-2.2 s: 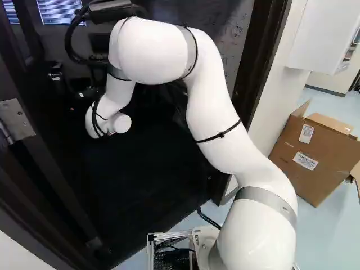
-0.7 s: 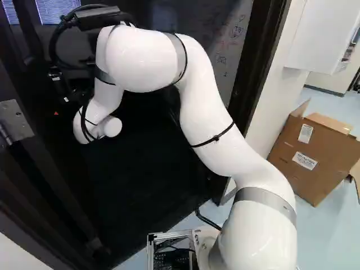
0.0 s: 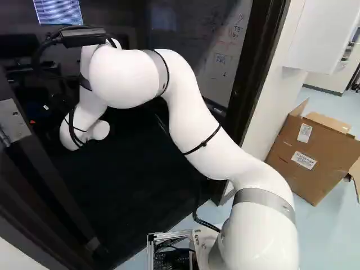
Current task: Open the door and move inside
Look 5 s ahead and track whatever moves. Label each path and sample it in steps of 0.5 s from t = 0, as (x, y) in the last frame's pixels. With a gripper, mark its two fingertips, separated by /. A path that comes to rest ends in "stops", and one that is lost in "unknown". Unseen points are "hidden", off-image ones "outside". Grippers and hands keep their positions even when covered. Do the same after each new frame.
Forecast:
dark door with window: (33, 152) (31, 160) stops
robot's right gripper: (34, 120)/(61, 106) (44, 117)/(72, 105) (60, 112)/(87, 103) (76, 109)/(102, 102) (89, 107)/(114, 102) (99, 107)/(123, 102) (109, 106)/(132, 102) (118, 105)/(141, 101) (127, 104)/(150, 101) (133, 105)/(155, 101) (138, 106)/(159, 101)

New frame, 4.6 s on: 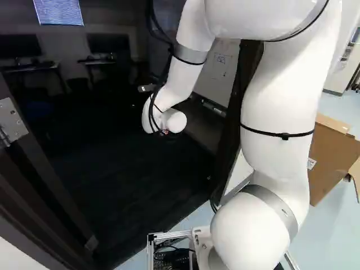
dark door with window: (31, 160) (31, 160) (31, 160) (31, 160) (31, 160) (33, 156) (40, 140) (63, 121) (91, 106) (104, 102) (104, 103)
robot's right gripper: (134, 105)/(156, 101) (139, 107)/(160, 101) (145, 108)/(166, 102) (154, 108)/(175, 102) (162, 107)/(183, 103) stops

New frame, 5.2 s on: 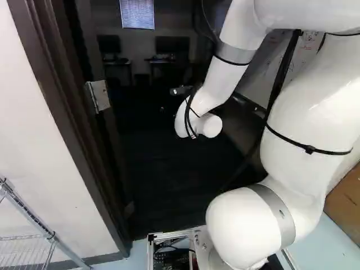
dark door with window: (103, 104) (91, 109) (79, 114) (67, 122) (53, 135) (40, 148) (32, 161) (25, 177) (16, 194) hidden hidden

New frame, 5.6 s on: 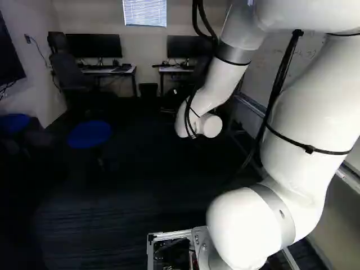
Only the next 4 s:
robot's right gripper: (162, 107)/(183, 103) (162, 107)/(183, 103) (162, 107)/(183, 103) (162, 107)/(183, 103) (162, 107)/(184, 103) (167, 109)/(188, 105) (176, 114)/(199, 111) (183, 120)/(207, 118) (186, 122)/(211, 121)

